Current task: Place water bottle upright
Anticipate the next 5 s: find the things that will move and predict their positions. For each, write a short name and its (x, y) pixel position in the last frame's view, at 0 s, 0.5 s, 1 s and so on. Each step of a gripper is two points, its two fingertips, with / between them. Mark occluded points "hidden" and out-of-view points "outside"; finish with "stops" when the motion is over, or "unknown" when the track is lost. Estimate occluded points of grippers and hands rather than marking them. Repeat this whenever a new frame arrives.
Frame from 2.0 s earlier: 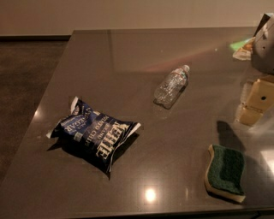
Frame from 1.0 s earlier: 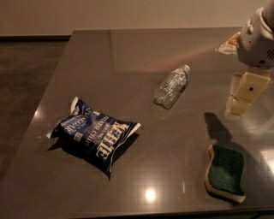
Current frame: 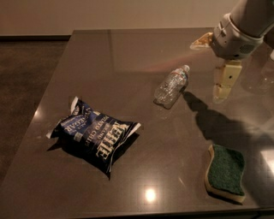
clear plastic water bottle: (171, 87) (171, 87) (171, 87) (171, 87) (171, 87) (171, 87) (171, 87) (172, 85) (171, 82) (172, 77) (176, 66)
robot gripper: (191, 47)/(218, 101) (177, 47)/(212, 95) (165, 49)/(207, 91) (157, 54)/(204, 89) (153, 58)/(202, 88) (151, 62)/(202, 88) (152, 66)/(201, 90) (158, 70)/(191, 88) (163, 71)/(187, 84) (168, 69)/(185, 78) (172, 59)/(188, 68)

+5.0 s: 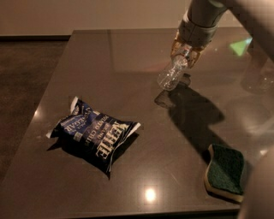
clear plastic water bottle: (176, 66) (177, 59) (178, 53) (178, 50) (178, 47) (178, 41) (180, 38) (179, 36) (179, 36) (177, 40) (175, 45)
robot gripper: (172, 59)/(188, 68) (171, 49)/(189, 59) (171, 44)/(188, 54) (170, 41)/(187, 51) (170, 38)/(187, 47) (169, 34)/(186, 42) (172, 32)/(187, 37) (170, 33)/(185, 32) (168, 35)/(185, 30) (167, 40)/(184, 32) (165, 45)/(182, 36)

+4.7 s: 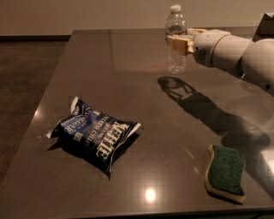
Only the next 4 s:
clear plastic water bottle: (176, 41) (174, 47) (172, 52) (170, 57) (168, 58) (167, 58) (165, 58) (164, 58) (162, 59)
robot gripper: (167, 41)/(183, 33) (165, 47)/(181, 38) (163, 51)/(179, 42) (160, 54)/(177, 47) (159, 55)/(175, 48) (158, 56)/(175, 48) (157, 56)/(174, 49) (153, 59)/(178, 48) (143, 67)/(189, 46)

